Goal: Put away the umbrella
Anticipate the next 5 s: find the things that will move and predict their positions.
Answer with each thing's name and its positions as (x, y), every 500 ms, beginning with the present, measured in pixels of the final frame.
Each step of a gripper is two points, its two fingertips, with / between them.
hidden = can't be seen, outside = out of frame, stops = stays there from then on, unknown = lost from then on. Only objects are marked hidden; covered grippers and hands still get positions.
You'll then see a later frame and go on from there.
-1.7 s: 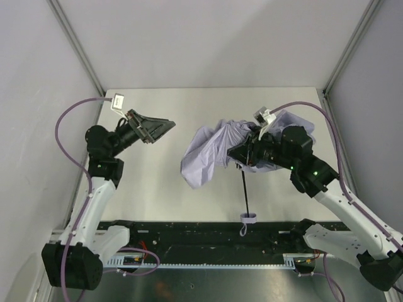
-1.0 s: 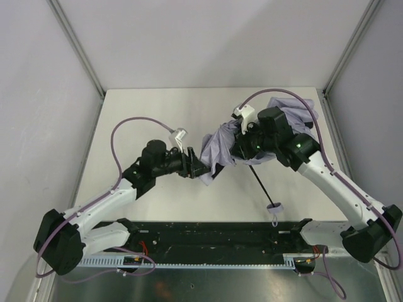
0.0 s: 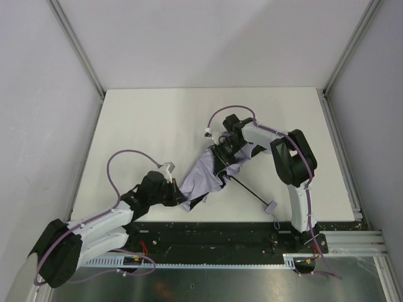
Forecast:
lavender folding umbrella: (227, 170) (227, 170) (228, 169) (228, 169) (228, 169) (228, 169) (226, 170) (222, 172) stops
robot's left gripper: (186, 198)/(186, 198) (186, 199)/(186, 199) (188, 200)/(188, 200) (188, 199)/(188, 199) (181, 196)/(193, 196) (182, 172)/(192, 172) (212, 168)/(215, 168) (212, 171)/(214, 171) (209, 174)/(212, 174) (200, 182)/(204, 182) (194, 190)/(196, 190)
robot's right gripper: (215, 174)/(216, 174) (212, 163)/(225, 157) (204, 158)/(221, 147) (208, 171)/(224, 160) (225, 127)/(245, 126) (254, 123)/(267, 126) (243, 128)/(258, 131) (227, 142)/(236, 144) (213, 159)/(223, 164) (219, 153)/(230, 158) (208, 156)/(223, 148)

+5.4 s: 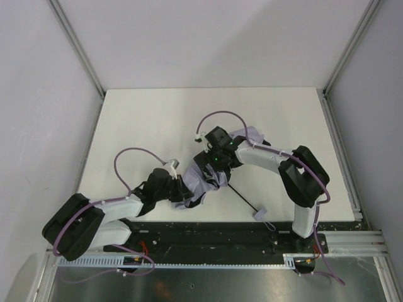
lavender folding umbrella: (223, 172) (223, 172) (223, 172) (223, 172) (223, 172) (223, 172) (223, 172) (222, 172) (229, 160) (269, 122) (241, 127)
robot's left gripper: (192, 194)/(193, 194) (191, 195)/(192, 194) (191, 195)/(192, 194) (191, 195)/(192, 194) (190, 194)/(192, 194) (188, 192)/(190, 192) (187, 193)/(189, 193) (189, 189)/(194, 188) (197, 168)/(204, 167) (187, 170)/(196, 170) (179, 174)/(189, 174)
robot's right gripper: (205, 177)/(219, 166) (209, 176)/(224, 164) (206, 161)/(221, 150) (206, 176)/(220, 163) (206, 181)/(219, 168) (211, 174)/(212, 173) (209, 179)/(209, 178) (210, 167)/(210, 167) (216, 154)/(216, 154) (253, 116)/(254, 115) (234, 121)/(234, 121)

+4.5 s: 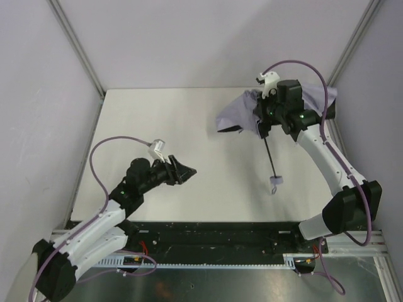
lavender folding umbrella: (272, 120) (239, 127) (222, 155) (221, 158) (218, 166) (217, 168) (218, 169) stops
robot's left gripper: (186, 169)/(195, 170) (179, 175)/(188, 175) (175, 181)/(183, 181) (175, 188)/(183, 182) (185, 190)/(190, 173) (185, 184)/(190, 166) (190, 180)/(194, 167) (190, 178)/(194, 168) (194, 187)/(197, 169) (198, 179)/(200, 168) (197, 175)/(198, 171)
robot's right gripper: (256, 111)/(257, 111) (231, 126)/(231, 126) (207, 173)/(207, 173) (204, 176)/(204, 176) (198, 183)/(198, 182) (199, 184)/(199, 184) (201, 182)/(201, 181) stops

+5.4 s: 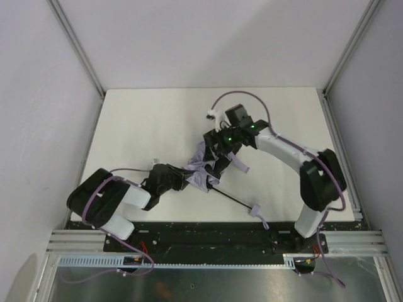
lavender folding umbrella: (218, 171) (215, 170) (214, 172) (213, 175) (211, 177) (210, 178) (211, 177) stops
robot's left gripper: (192, 176)/(193, 172) (193, 180)/(194, 176) (188, 181)/(190, 177) stops
robot's right gripper: (204, 160)/(215, 152) (196, 183)/(209, 167) (197, 181)/(208, 164) (207, 135)/(211, 135) (201, 153)/(204, 152) (187, 171)/(189, 171) (193, 162)/(207, 155) (229, 153)/(244, 161) (226, 157)/(230, 174) (233, 159)/(233, 159) (216, 124)/(216, 124)

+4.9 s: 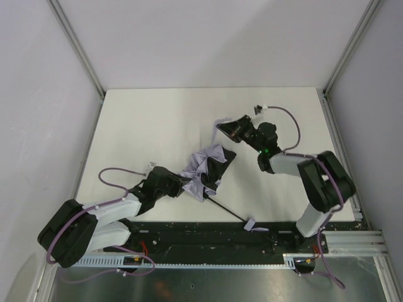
lavender folding umbrella: (212, 174) (212, 175) (212, 175) (212, 175) (212, 173) (211, 170) (208, 166) (207, 163) stops
robot's left gripper: (188, 184)/(190, 179) (187, 185)/(189, 181) (187, 186)/(189, 181) (188, 187)/(189, 182) (188, 187)/(189, 181) (185, 182)/(186, 177) (171, 176)/(178, 159) (171, 186)/(176, 169) (181, 187)/(186, 169) (183, 179)/(186, 168) (184, 172)/(185, 168)
robot's right gripper: (218, 125)/(218, 125) (217, 129)/(220, 131) (227, 145)/(242, 144) (192, 200)/(198, 181) (191, 192)/(196, 176) (190, 185)/(192, 179) (188, 184)/(190, 179) (187, 180)/(189, 177) (190, 179)/(192, 178) stops

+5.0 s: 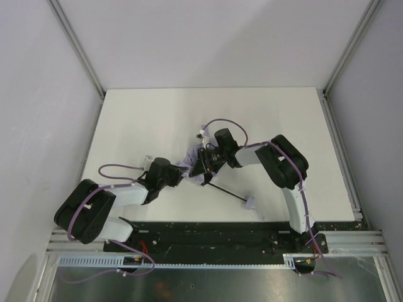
robot's left gripper: (184, 172)/(185, 168) (183, 175)/(184, 171) (182, 176)/(184, 171) (175, 178)/(181, 162) (166, 171)/(174, 154) (177, 176)/(185, 158) (180, 171)/(186, 154) (186, 165)/(188, 158) (186, 165)/(188, 160) (187, 167)/(188, 162) (187, 170)/(188, 165)
robot's right gripper: (190, 176)/(192, 176) (186, 185)/(196, 174) (193, 181)/(196, 177) (191, 175)/(194, 172) (190, 173)/(192, 171) (190, 172)/(192, 171) (190, 172)/(192, 171) (191, 173)/(193, 172) (189, 173)/(195, 170) (194, 177)/(206, 163) (189, 182)/(196, 165)

